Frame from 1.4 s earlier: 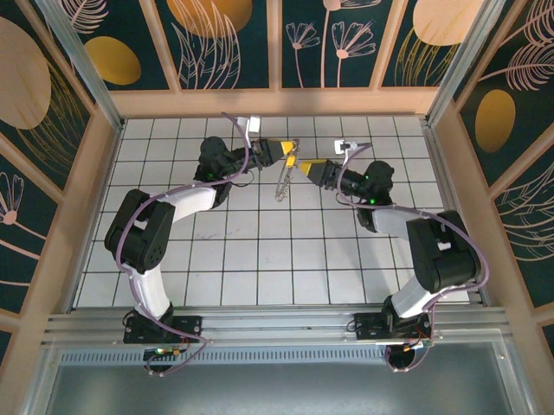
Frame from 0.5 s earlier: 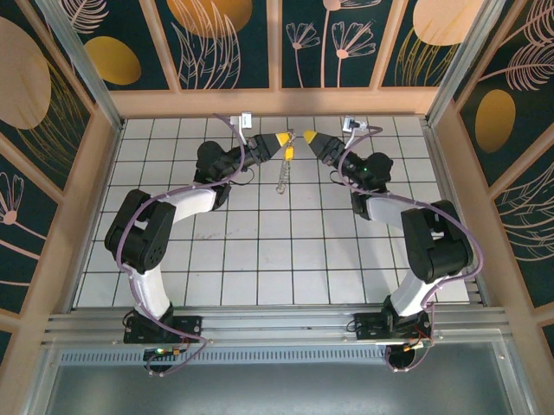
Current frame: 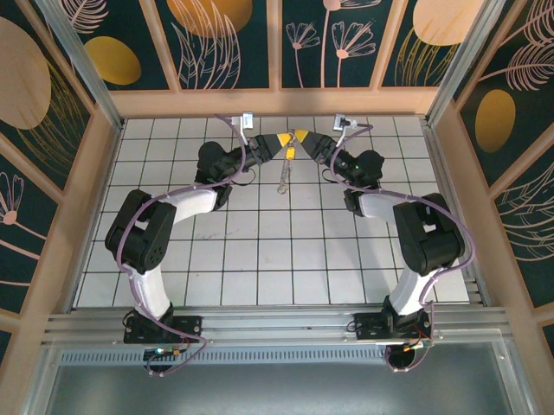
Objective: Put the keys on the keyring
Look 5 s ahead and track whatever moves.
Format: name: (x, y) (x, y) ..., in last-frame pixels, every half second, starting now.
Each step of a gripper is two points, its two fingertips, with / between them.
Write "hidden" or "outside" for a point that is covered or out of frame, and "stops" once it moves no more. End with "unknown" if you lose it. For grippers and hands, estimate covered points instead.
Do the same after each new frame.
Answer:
large metal keyring: (287, 162) (286, 161) (285, 161) (285, 161) (286, 162) (287, 161) (287, 158) (299, 158) (287, 162) (278, 163) (280, 163)
key with yellow tag: (290, 152) (290, 152) (290, 152) (290, 152) (290, 152) (292, 151) (297, 149) (300, 146) (296, 152) stops
robot's left gripper: (289, 136)/(289, 136) (289, 136)/(289, 136) (289, 136)/(289, 136) (289, 136)/(289, 136) (289, 136)/(289, 136) (288, 135)/(288, 135) (287, 135)/(288, 135) (271, 120)/(277, 123) (279, 127)/(282, 130) (282, 134)/(284, 136) (286, 137)/(288, 138)

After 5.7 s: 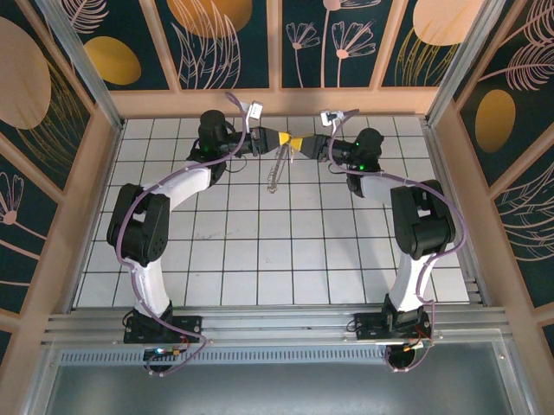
key with yellow tag: (292, 153) (293, 154) (287, 152) (282, 150) (282, 150) (281, 151) (285, 148) (290, 147) (291, 149) stops
robot's right gripper: (292, 141)/(292, 140) (294, 146)/(294, 145) (292, 147)/(292, 147) (287, 144)/(287, 144) (287, 144)/(287, 144) (282, 147)/(282, 147) (318, 139)/(323, 138) (305, 142)/(306, 142) (298, 136)/(299, 136) (287, 148)/(287, 148) (301, 151)/(303, 151)

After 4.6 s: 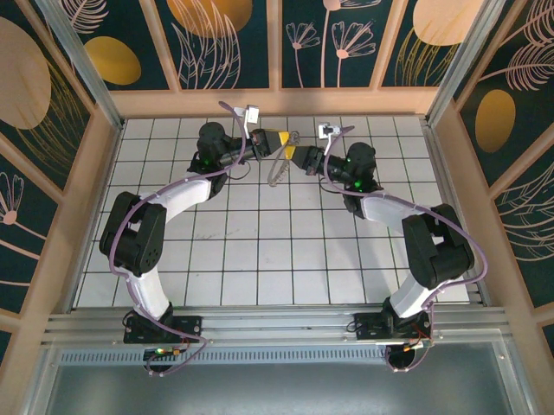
key with yellow tag: (289, 152) (289, 152) (290, 152) (290, 151) (290, 151) (291, 151) (293, 150) (295, 146) (298, 142) (295, 141) (292, 141)
robot's left gripper: (288, 135)/(288, 135) (288, 135)/(288, 135) (288, 135)/(288, 135) (289, 135)/(289, 135) (289, 135)/(289, 135) (290, 135)/(290, 135) (290, 135)/(290, 135) (273, 124)/(279, 128) (278, 124)/(283, 128) (282, 129)/(284, 130) (283, 129)/(285, 131)
robot's right gripper: (287, 149)/(288, 149) (305, 148)/(307, 147) (304, 139)/(306, 138) (294, 138)/(295, 137) (302, 136)/(303, 136) (294, 136)/(295, 136) (294, 135)/(294, 135) (301, 130)/(301, 130) (297, 126)/(297, 126) (290, 129)/(290, 129) (289, 128)/(289, 128)

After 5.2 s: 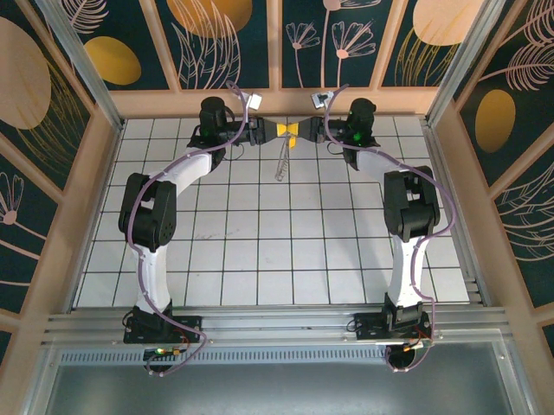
large metal keyring: (283, 154) (284, 153) (285, 155) (286, 156) (291, 160) (293, 161) (295, 162) (296, 162) (293, 161) (285, 157) (280, 154)
key with yellow tag: (292, 141) (292, 142) (292, 142) (292, 143) (292, 147) (295, 149) (297, 152) (298, 154) (296, 155) (292, 155) (286, 153)
robot's left gripper: (283, 127)/(285, 128) (284, 129)/(284, 130) (286, 131)/(287, 131) (287, 133)/(287, 133) (288, 136)/(288, 136) (293, 134)/(293, 134) stops
robot's right gripper: (289, 128)/(289, 128) (288, 127)/(288, 127) (288, 127)/(288, 127) (289, 129)/(289, 129) (309, 130)/(310, 129) (304, 143)/(308, 140) (301, 147)/(305, 143) (301, 149)/(301, 149) (300, 151)/(300, 151) (293, 150)/(293, 150) (288, 148)/(288, 148)

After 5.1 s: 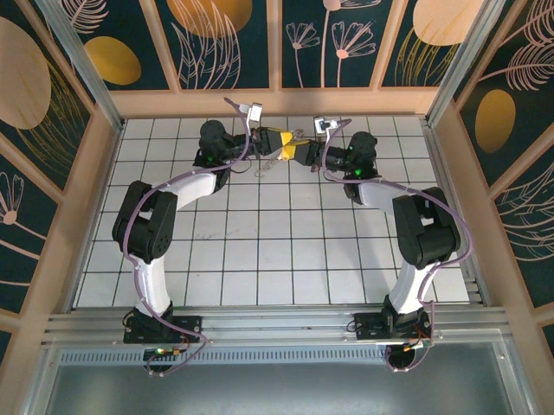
large metal keyring: (280, 154) (288, 158) (292, 162) (292, 163) (291, 162) (290, 159) (291, 152) (290, 161) stops
key with yellow tag: (285, 153) (291, 155) (294, 154) (296, 151) (296, 150) (296, 147) (298, 142) (294, 150) stops
robot's left gripper: (292, 136)/(292, 136) (291, 136)/(291, 137) (294, 137)/(294, 137) (294, 137)/(294, 137) (294, 137)/(294, 137) (292, 135)/(293, 136) (281, 125)/(284, 129) (283, 128)/(286, 131) (289, 133)/(291, 136) stops
robot's right gripper: (286, 147)/(286, 147) (287, 149)/(288, 148) (305, 151)/(308, 148) (306, 135)/(309, 134) (298, 134)/(299, 134) (297, 131)/(297, 131) (300, 125)/(300, 125) (297, 135)/(297, 135) stops

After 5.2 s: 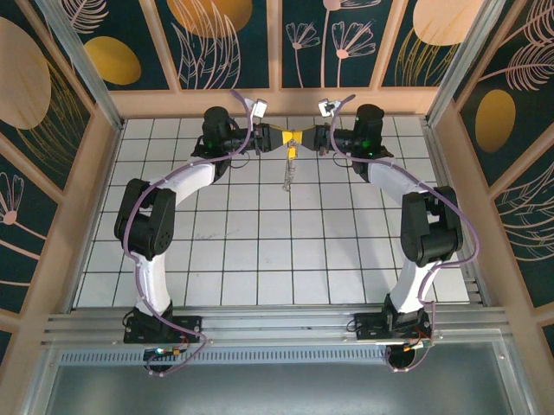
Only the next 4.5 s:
robot's right gripper: (294, 135)/(294, 135) (293, 135)/(293, 135) (295, 133)/(297, 131) (310, 143)/(313, 139) (302, 157)/(307, 151) (297, 158)/(301, 151) (297, 156)/(297, 156) (302, 155)/(302, 155) (302, 153)/(302, 153) (300, 147)/(301, 147)

